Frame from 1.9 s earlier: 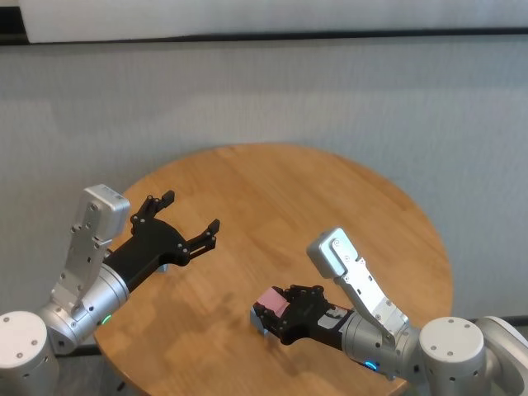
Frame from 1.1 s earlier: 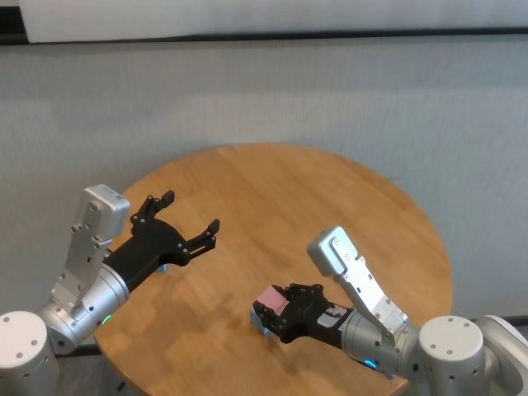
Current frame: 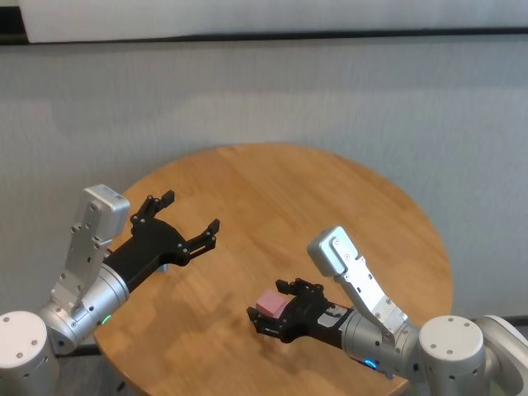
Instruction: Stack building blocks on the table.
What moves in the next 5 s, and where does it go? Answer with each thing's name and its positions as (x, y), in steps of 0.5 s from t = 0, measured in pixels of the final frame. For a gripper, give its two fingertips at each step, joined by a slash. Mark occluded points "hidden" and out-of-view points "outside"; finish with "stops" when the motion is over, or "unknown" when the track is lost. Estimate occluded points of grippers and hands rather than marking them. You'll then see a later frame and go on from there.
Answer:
robot's left gripper: (173, 188)/(216, 215) (173, 188)/(216, 215) (173, 188)/(216, 215) (173, 188)/(216, 215) (173, 188)/(216, 215) (173, 188)/(216, 215) (173, 188)/(216, 215) (173, 188)/(216, 215) (171, 189)/(214, 215) (163, 200)/(206, 225) (163, 225)/(205, 248)
robot's right gripper: (248, 316)/(271, 294) (244, 320)/(277, 289) (246, 307)/(281, 275) (258, 280)/(296, 248) (277, 242)/(320, 213) (283, 211)/(328, 181) (283, 191)/(328, 163) (283, 194)/(329, 165) stops

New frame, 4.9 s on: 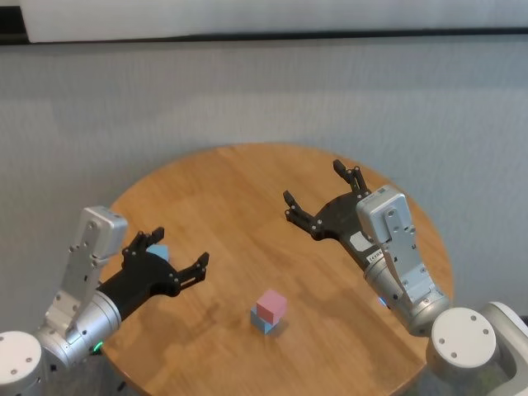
robot's left gripper: (162, 220)/(204, 243) (163, 237)/(204, 258) (152, 238)/(196, 254) (144, 234)/(188, 246) (140, 237)/(184, 247) (135, 241)/(179, 250) (135, 242)/(179, 251) (139, 242)/(181, 252) (138, 243)/(180, 252) (135, 245)/(177, 253) (134, 246)/(176, 253)

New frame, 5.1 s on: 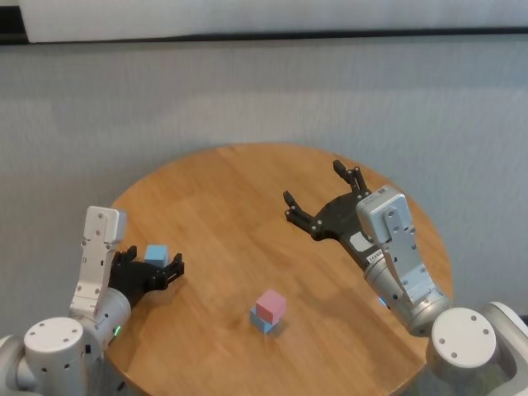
blue cube: (157, 258) (157, 258) (157, 257) (157, 257) (162, 258) (184, 248) (210, 238) (234, 241) (253, 259) (261, 272) (264, 278)
robot's left gripper: (134, 246)/(176, 253) (139, 247)/(171, 252) (145, 248)/(165, 251) (146, 248)/(164, 251) (152, 246)/(169, 249) (175, 233)/(192, 240) (204, 223)/(219, 235) (227, 225)/(242, 237) (246, 240)/(262, 252) (258, 258)/(273, 271) (261, 262)/(276, 275)

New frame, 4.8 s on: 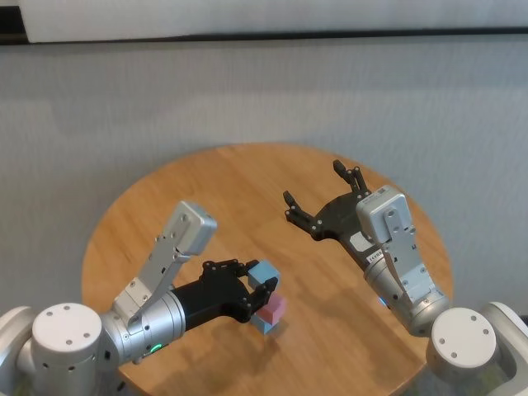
blue cube: (263, 276) (266, 280) (268, 287) (269, 290) (269, 293) (271, 294) (271, 294) (272, 293) (272, 296) stops
robot's left gripper: (260, 261)/(275, 274) (263, 265)/(278, 278) (266, 272)/(281, 285) (267, 277)/(282, 290) (267, 278)/(282, 291) (267, 279)/(282, 291) (269, 278)/(284, 291) (270, 278)/(285, 291) (269, 280)/(284, 294) (269, 280)/(285, 294) (266, 277)/(289, 298)

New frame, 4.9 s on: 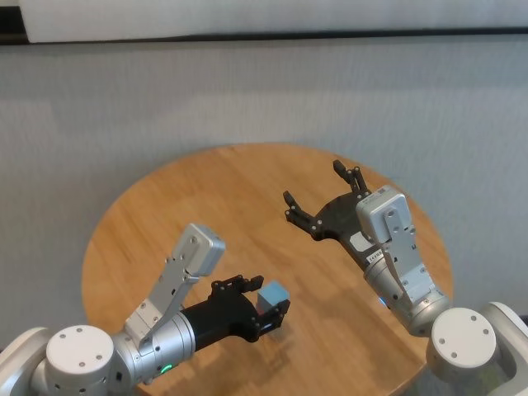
robot's left gripper: (267, 278)/(288, 297) (260, 270)/(293, 299) (251, 247)/(290, 276) (211, 206)/(256, 227) (181, 187)/(230, 204) (179, 179)/(230, 197) (173, 173)/(223, 191) (157, 173)/(207, 189) (152, 169)/(203, 184) (161, 167)/(211, 183) (171, 172)/(220, 189)
robot's right gripper: (283, 197)/(329, 169) (283, 197)/(329, 168) (283, 197)/(329, 168) (283, 197)/(328, 169) (282, 192)/(329, 165) (288, 185)/(337, 164) (292, 190)/(342, 172) (286, 193)/(335, 175) (277, 199)/(326, 180) stops

